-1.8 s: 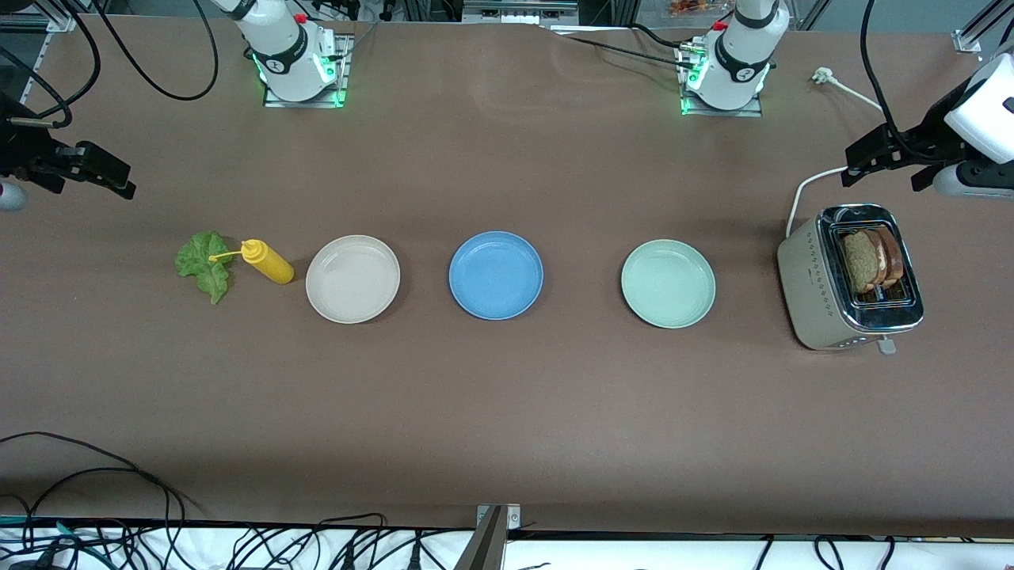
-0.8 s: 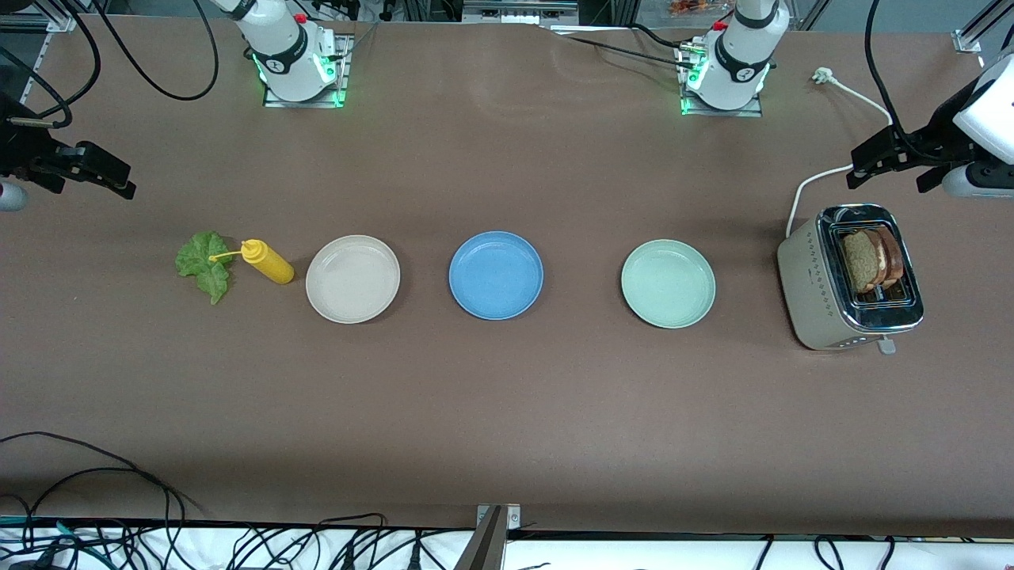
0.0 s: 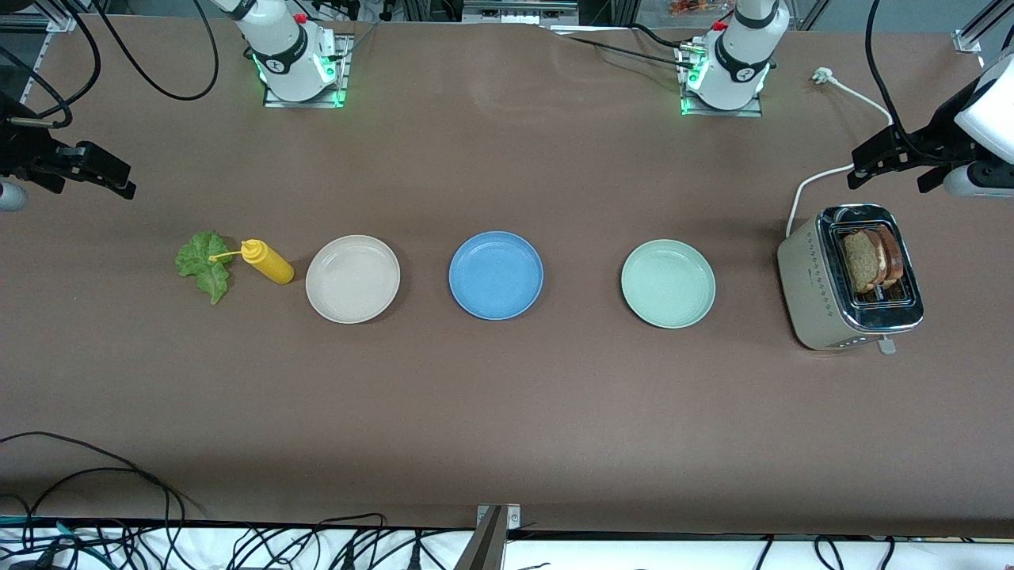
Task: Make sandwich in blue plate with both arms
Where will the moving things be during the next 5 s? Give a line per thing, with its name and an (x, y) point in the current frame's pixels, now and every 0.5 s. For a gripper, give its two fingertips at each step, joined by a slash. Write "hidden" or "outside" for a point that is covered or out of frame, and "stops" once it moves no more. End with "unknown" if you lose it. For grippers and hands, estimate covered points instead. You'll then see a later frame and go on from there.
robot's left gripper: (852, 182)/(917, 185) (852, 182)/(917, 185) (852, 182)/(917, 185) (853, 181)/(918, 185) (853, 181)/(918, 184) (851, 186)/(916, 189) (856, 222)/(914, 220) (863, 242)/(905, 238) (854, 258)/(885, 255) (862, 263)/(891, 259) (859, 265)/(886, 261)

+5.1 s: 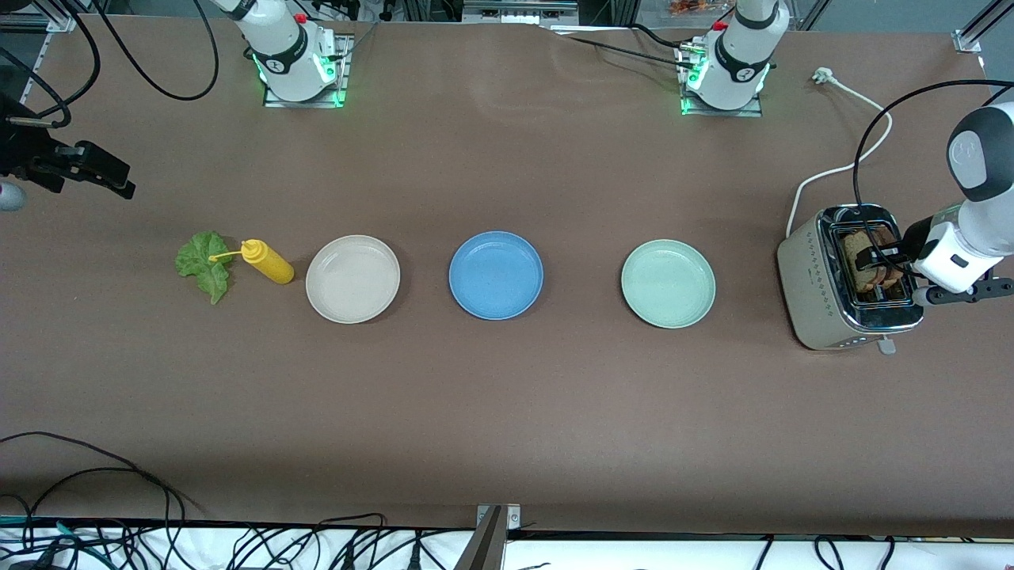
bread slice: (852, 264) (866, 261) (879, 257) (851, 252) (754, 243) (646, 232) (551, 235) (497, 251) (488, 258) (485, 263) (482, 268)
robot's left gripper: (859, 265)/(885, 262) (862, 263)/(870, 262) (880, 263)/(887, 262) (909, 231)/(915, 231) (782, 222)/(788, 223) (658, 208)/(663, 209) (560, 225)/(564, 226) (505, 245)/(509, 246) (497, 257)/(501, 258) stops
robot's right gripper: (62, 186)/(127, 192) (62, 186)/(127, 192) (61, 186)/(126, 192) (60, 186)/(126, 192) (61, 186)/(126, 192) (68, 189)/(133, 195) (80, 196)/(145, 199) (116, 230)/(174, 228) (118, 256)/(168, 245) (139, 279)/(173, 258) (176, 296)/(194, 265)

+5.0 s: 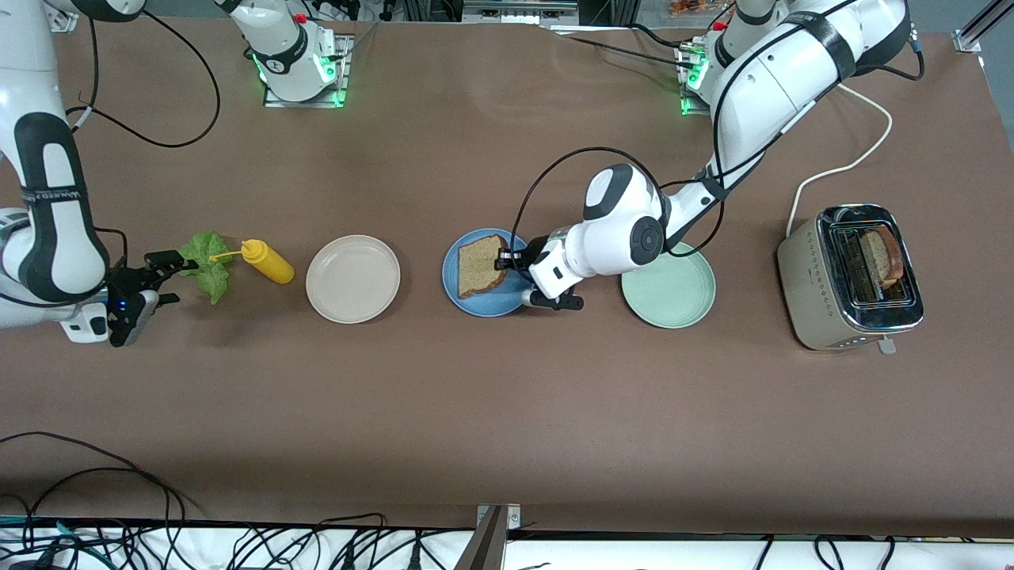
green lettuce leaf: (204, 264) (204, 264) (203, 264) (185, 268) (170, 260) (215, 244) (307, 239) (399, 234) (470, 253) (496, 266) (494, 265)
robot's left gripper: (495, 265)/(499, 265) (490, 267)/(515, 271) (515, 252)/(550, 259) (593, 242)/(641, 252) (688, 245)/(743, 250) (795, 223)/(858, 228) (837, 202)/(903, 208) (861, 188)/(926, 195) (871, 179)/(938, 186) stops
robot's right gripper: (175, 295)/(193, 264) (195, 289)/(204, 273) (200, 281)/(201, 280) (170, 282)/(171, 281) (151, 267)/(152, 265) (167, 234)/(168, 233) (277, 215)/(279, 214) (390, 228)/(391, 228) (466, 257)/(468, 256) (493, 280)/(499, 278) (464, 296)/(500, 282)

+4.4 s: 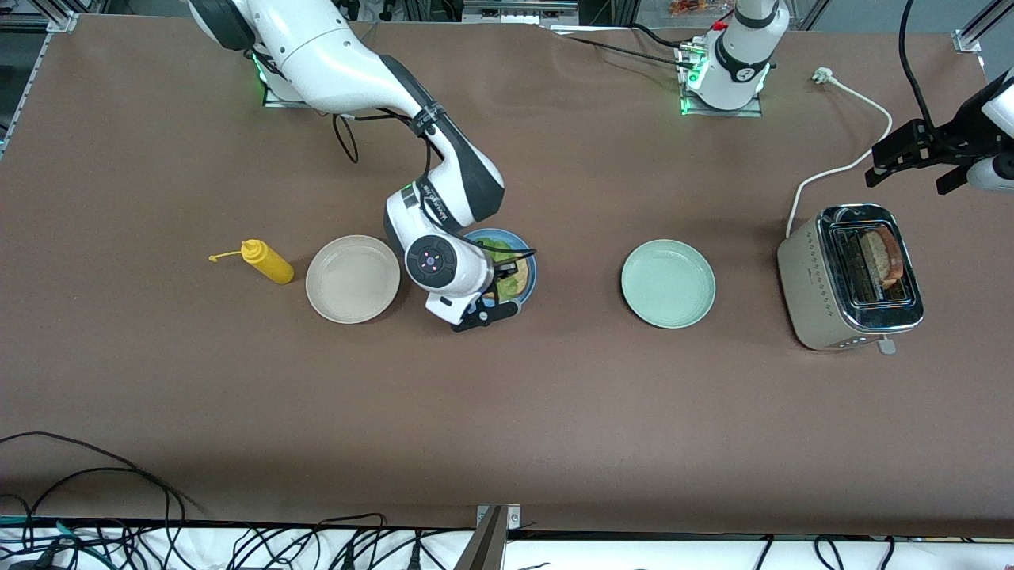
robot's right gripper: (492, 279)/(494, 278) (474, 292)/(503, 281) (391, 288)/(438, 269) (290, 288)/(340, 262) (200, 285)/(240, 249) (143, 275)/(160, 231) (187, 288)/(185, 245) (240, 294)/(232, 253) (274, 285)/(261, 245) (281, 274)/(272, 247) (284, 260)/(281, 252)

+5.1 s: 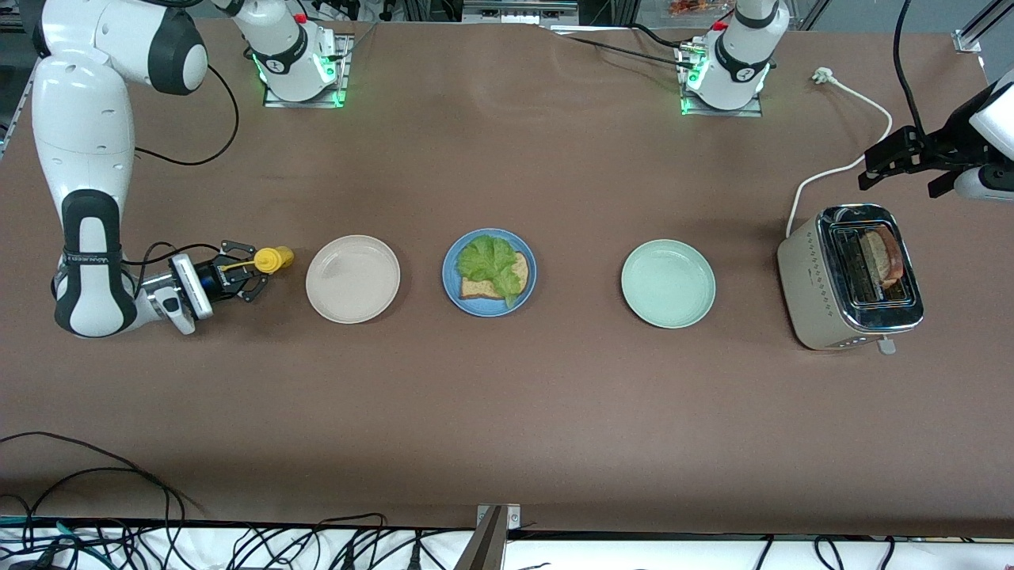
yellow mustard bottle: (274, 258) (264, 262) (310, 267) (377, 274) (391, 255) (408, 251) (425, 247) (435, 242) (413, 242) (401, 258) (372, 268)
robot's left gripper: (863, 183)/(928, 190) (863, 183)/(928, 190) (864, 183)/(929, 190) (868, 184)/(932, 190) (867, 184)/(932, 190) (868, 185)/(932, 191) (867, 185)/(932, 191) (866, 186)/(929, 191) (865, 186)/(928, 192) (876, 188)/(940, 192) (891, 211)/(952, 210)
robot's right gripper: (284, 260)/(281, 252) (268, 263)/(267, 256) (305, 264)/(306, 257) (359, 271)/(362, 263) (390, 263)/(392, 256) (409, 262)/(409, 255) (436, 250)/(434, 245) (433, 252)/(431, 246) (409, 248)/(411, 241) (392, 262)/(395, 255) (374, 269)/(375, 262)

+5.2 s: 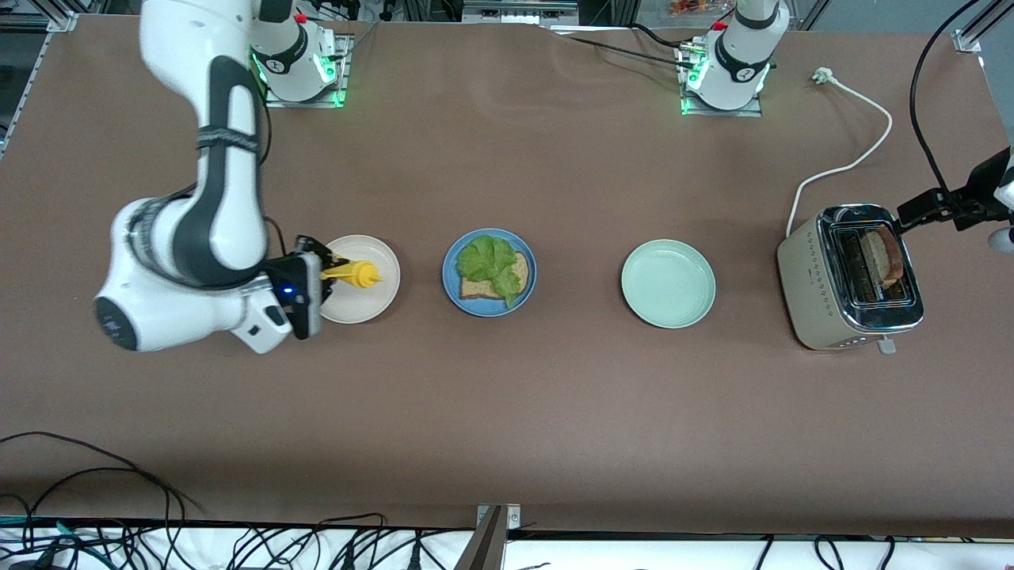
bread slice: (871, 260) (871, 260) (871, 260) (873, 260) (881, 263) (902, 260) (917, 252) (825, 248) (706, 243) (624, 229) (545, 215)
yellow mustard bottle: (347, 269) (315, 263) (285, 258) (272, 260) stops
robot's left gripper: (897, 227)/(955, 224) (887, 251)/(936, 245) (877, 264)/(921, 257) (885, 265)/(907, 262) (896, 266)/(902, 265) (928, 261)/(933, 261) (939, 241)/(945, 241) (849, 242)/(854, 243) (719, 227)/(724, 228) (614, 203)/(619, 204) (547, 205)/(552, 206)
robot's right gripper: (345, 269)/(345, 261) (305, 255)/(303, 247) (295, 260)/(292, 253) (283, 260)/(280, 254) (275, 261)/(272, 255) (280, 262)/(277, 256) (285, 263)/(283, 257) (285, 266)/(280, 255) (278, 283)/(263, 247) (246, 282)/(232, 245) (209, 284)/(196, 245)

